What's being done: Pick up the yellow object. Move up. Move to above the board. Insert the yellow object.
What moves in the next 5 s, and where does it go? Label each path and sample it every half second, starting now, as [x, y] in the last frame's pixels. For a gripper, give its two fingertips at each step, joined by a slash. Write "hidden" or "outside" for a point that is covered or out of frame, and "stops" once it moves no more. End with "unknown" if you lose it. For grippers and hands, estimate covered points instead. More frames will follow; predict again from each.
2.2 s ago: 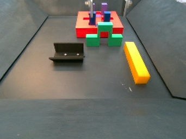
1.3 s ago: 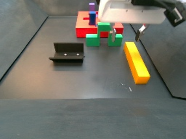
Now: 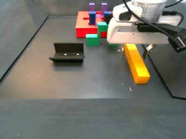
yellow rectangular bar: [136, 62] [136, 62] [135, 62] [134, 61] [133, 59] [133, 57] [139, 46] [154, 21] [166, 1] hidden hidden
gripper: [121, 57]/[143, 58] [121, 60]/[142, 60] [121, 61]/[143, 61] [128, 60]/[137, 60] [125, 58]/[135, 58] [125, 57]/[135, 57] [126, 51]/[136, 52] [134, 25]/[145, 26] outside outside outside

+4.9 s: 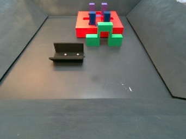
yellow rectangular bar: hidden hidden hidden hidden hidden [99, 5] [100, 8] [99, 10] [99, 12] stops
gripper: outside outside outside outside outside [95, 4]/[102, 3] [95, 7]/[102, 7] [95, 9]/[102, 8] [95, 12]/[102, 11] stops

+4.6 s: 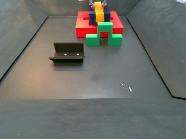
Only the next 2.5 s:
yellow rectangular bar: [99, 12] [99, 13] [99, 13] [99, 14] [99, 15] [99, 17]
gripper: [95, 12]/[102, 12] [95, 12]/[102, 12] [95, 14]/[101, 13] [94, 17]/[101, 17] stops

